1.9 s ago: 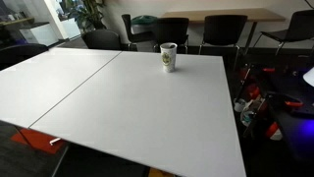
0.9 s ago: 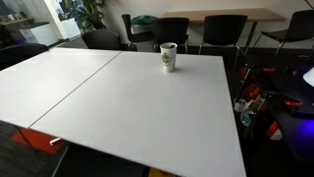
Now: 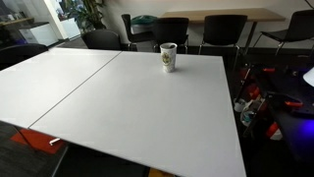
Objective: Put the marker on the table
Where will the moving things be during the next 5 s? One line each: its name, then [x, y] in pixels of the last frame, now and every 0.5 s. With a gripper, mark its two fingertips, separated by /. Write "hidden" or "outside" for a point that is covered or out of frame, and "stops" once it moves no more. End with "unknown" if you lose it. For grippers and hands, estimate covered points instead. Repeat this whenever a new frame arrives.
gripper: outside outside outside outside/[177, 2] [174, 11]/[178, 17] [175, 14]/[179, 20] [175, 15]/[180, 22] [177, 19]/[181, 25] [175, 23]/[178, 28] [172, 31]/[174, 37] [167, 38]/[168, 43]

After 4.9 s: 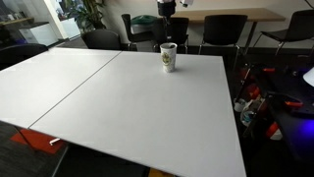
gripper: [168, 37]/[169, 42] [165, 40]/[166, 45] [165, 42]/[167, 46] [166, 41]/[167, 45] [167, 43]/[169, 47] [169, 44]/[170, 48] [170, 46]/[171, 49] [170, 45]/[172, 49] [170, 47]/[171, 48] [170, 47]/[170, 47] [169, 44]/[169, 44]

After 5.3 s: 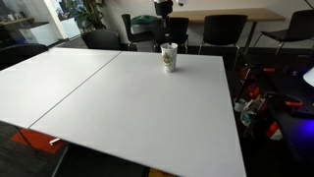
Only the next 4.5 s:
black and white marker: [168, 51] [172, 29] [169, 23] [166, 27] [161, 51] [159, 68] [163, 77] [165, 86] [166, 92] [168, 92]
gripper: [168, 39]/[168, 40] [171, 19]/[171, 19] outside [167, 10]/[167, 10] [160, 39]/[160, 39] [157, 55]/[157, 55] [161, 59]/[161, 59] [160, 60]/[161, 61] [152, 50]/[155, 56] [150, 44]/[153, 52]

